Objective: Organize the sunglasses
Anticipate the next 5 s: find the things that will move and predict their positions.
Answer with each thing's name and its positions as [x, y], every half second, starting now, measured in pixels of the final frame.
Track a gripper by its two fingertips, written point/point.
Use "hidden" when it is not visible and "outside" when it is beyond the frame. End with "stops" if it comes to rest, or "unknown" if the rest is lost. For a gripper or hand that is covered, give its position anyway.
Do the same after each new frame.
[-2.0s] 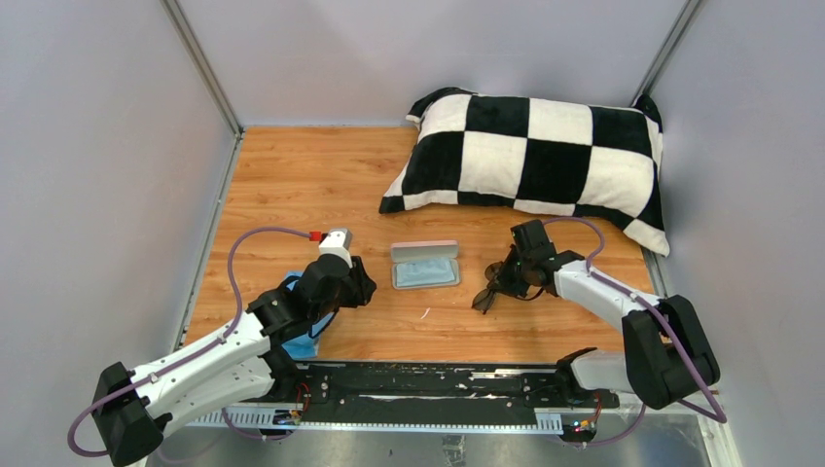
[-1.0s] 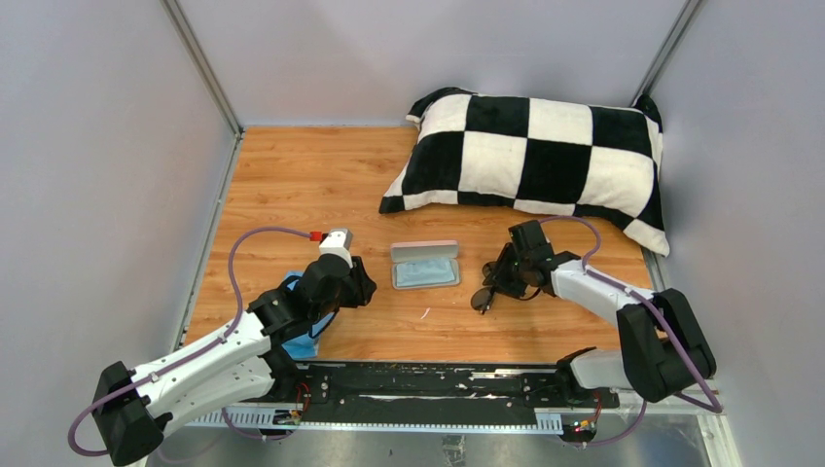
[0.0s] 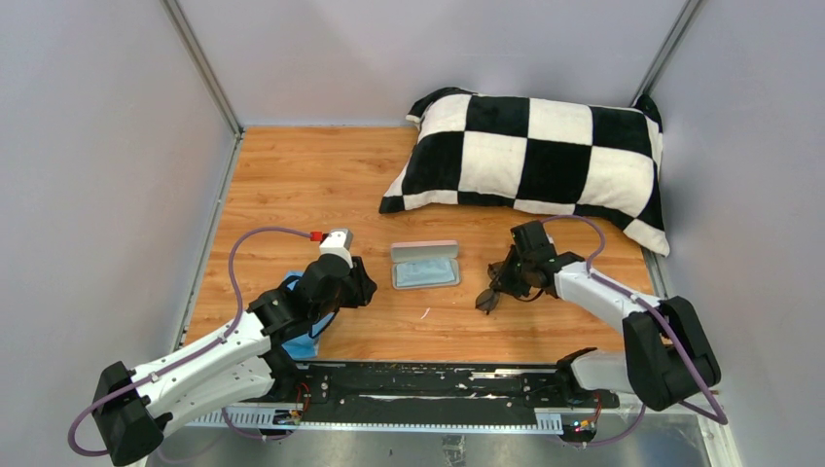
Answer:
robot's left gripper: [364, 284]/[375, 284] [364, 285]/[376, 285] [365, 254]/[376, 252] [379, 237]/[389, 235] [396, 259]/[406, 257] [392, 271]/[403, 270] stops
robot's right gripper: [493, 285]/[497, 287] [491, 285]/[495, 287] [493, 297]/[496, 299] [494, 299]/[497, 301] [495, 300]/[498, 302] [491, 281]/[494, 283] [481, 277]/[484, 279] [485, 293]/[499, 299] [486, 291]/[499, 296] [481, 287]/[490, 291] [476, 285]/[486, 289]

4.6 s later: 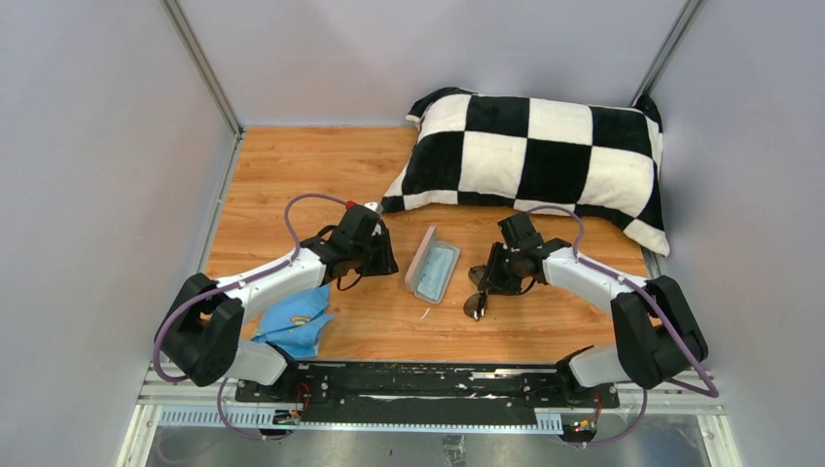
dark sunglasses: [477, 292] [478, 290] [478, 288] [479, 287] [480, 285] [480, 284] [475, 279] [456, 273] [445, 270] [448, 270] [459, 268]
robot's right gripper: [480, 287]/[489, 291] [476, 285]/[486, 290] [476, 285]/[489, 287] [478, 289]/[490, 290] [483, 289]/[492, 290] [486, 287]/[493, 288] [477, 279]/[484, 280] [452, 266]/[457, 269] [442, 270]/[447, 274] [445, 270]/[450, 273] [453, 266]/[459, 267]

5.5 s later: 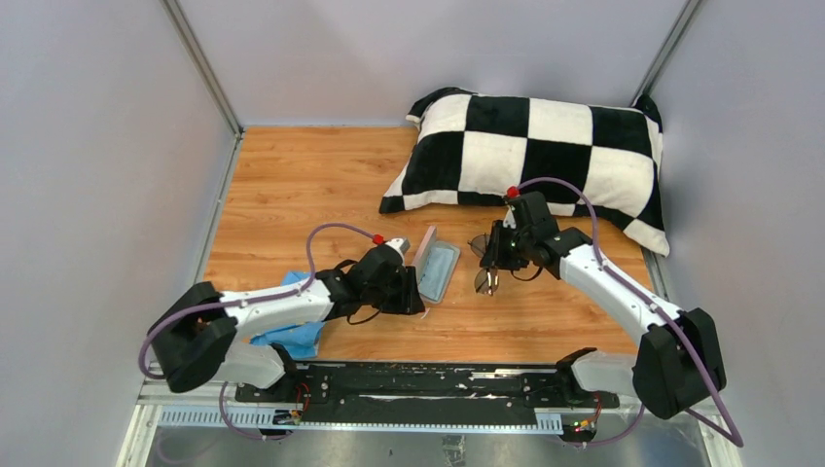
dark sunglasses: [485, 264] [480, 264] [460, 268] [460, 254] [460, 254] [466, 249] [480, 254] [483, 256] stops
robot's left gripper: [410, 307]/[424, 307] [404, 285]/[419, 285] [393, 263]/[407, 263] [396, 242]/[410, 242] [388, 236]/[405, 235] [389, 280]/[402, 273] [412, 280]/[424, 272] [418, 289]/[430, 282] [431, 292]/[446, 288] [399, 291]/[410, 284] [410, 292]/[420, 286]
robot's right gripper: [482, 264]/[487, 264] [475, 266]/[480, 265] [456, 271]/[462, 267] [456, 257]/[462, 252] [455, 255]/[461, 250] [463, 250]/[470, 246] [479, 257]/[487, 252] stops

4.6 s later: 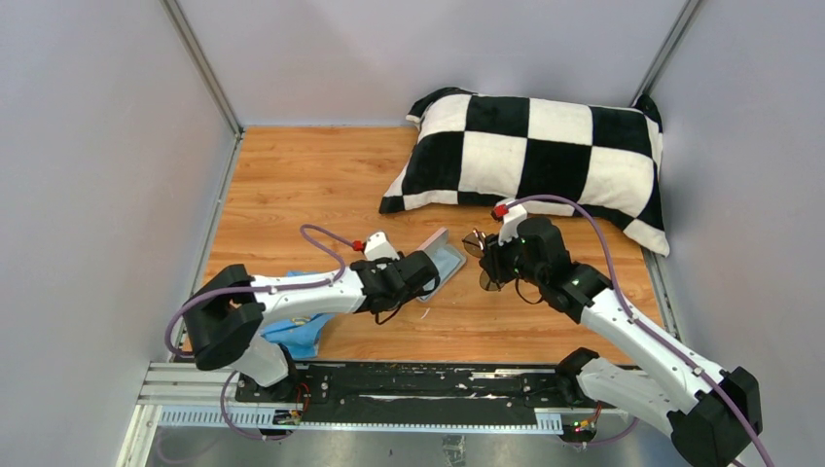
dark sunglasses: [483, 261] [483, 261] [482, 262] [487, 263] [511, 286] [518, 293] [518, 293] [518, 293] [518, 293] [519, 293] [528, 298]
pink glasses case with blue lining: [434, 266] [440, 269] [445, 273] [447, 284] [442, 287] stops
robot's left gripper: [405, 290]/[415, 284] [411, 295]/[419, 290] [415, 291]/[415, 291] [411, 285]/[411, 285] [402, 280]/[409, 283] [395, 271]/[404, 276] [389, 257]/[401, 261] [365, 248]/[377, 251] stops
robot's right gripper: [480, 261]/[488, 257] [479, 263]/[487, 259] [479, 263]/[487, 259] [480, 263]/[489, 258] [479, 267]/[488, 261] [501, 267]/[522, 264] [512, 277]/[526, 279] [482, 267]/[492, 266] [488, 266]/[499, 265] [473, 264]/[486, 263] [515, 271]/[527, 272]

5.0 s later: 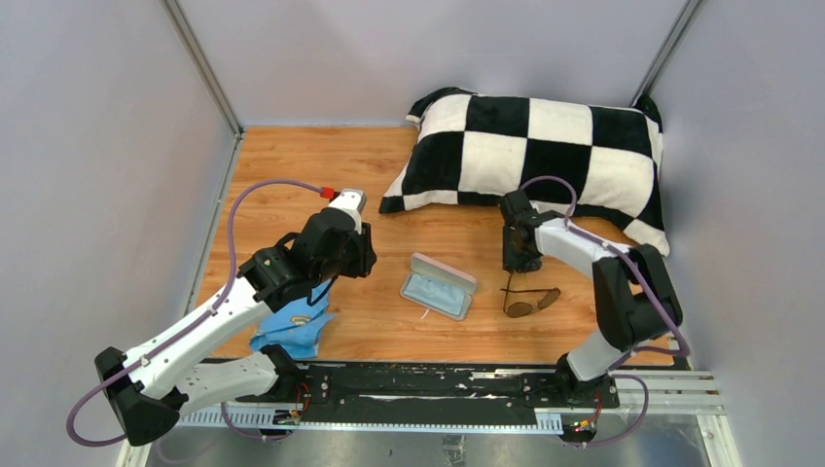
dark sunglasses: [527, 298] [537, 304] [538, 304] [538, 304] [537, 303] [533, 294] [529, 284] [526, 281] stops
robot's left gripper: [363, 254]/[375, 256] [366, 257]/[378, 259] [370, 259]/[381, 261] [370, 260]/[382, 263] [370, 260]/[382, 263] [372, 262]/[383, 264] stops
robot's right gripper: [511, 269]/[524, 270] [523, 258]/[538, 264] [527, 290]/[556, 316] [523, 293]/[548, 322] [518, 288]/[544, 316] [516, 281]/[546, 303] [510, 274]/[542, 291] [503, 272]/[536, 285] [500, 272]/[534, 284] [503, 269]/[537, 283] [509, 271]/[538, 292]

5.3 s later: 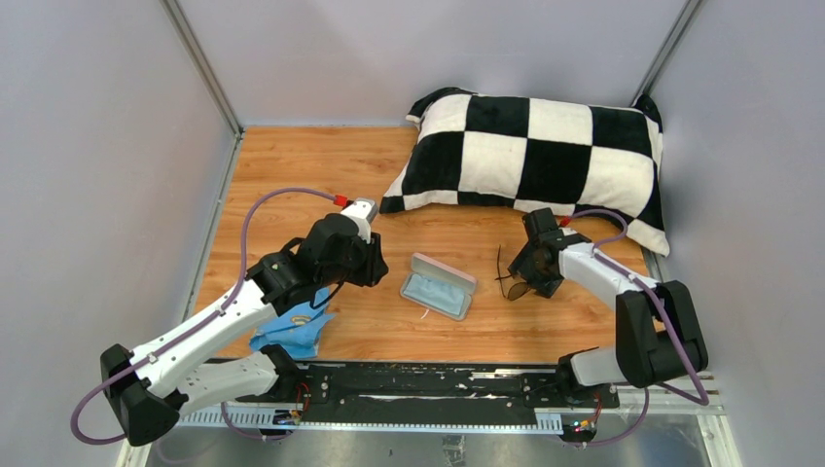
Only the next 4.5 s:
dark sunglasses: [523, 280] [523, 280] [523, 280] [523, 280] [525, 282] [523, 280] [521, 277] [516, 276] [505, 277] [500, 276]
robot's right gripper: [517, 276]/[537, 291] [516, 276]/[544, 296] [514, 269]/[542, 288] [514, 271]/[537, 286] [515, 277]/[541, 292] [500, 272]/[534, 284] [500, 276]/[532, 283] [507, 276]/[521, 278] [499, 276]/[528, 280] [498, 274]/[514, 277]

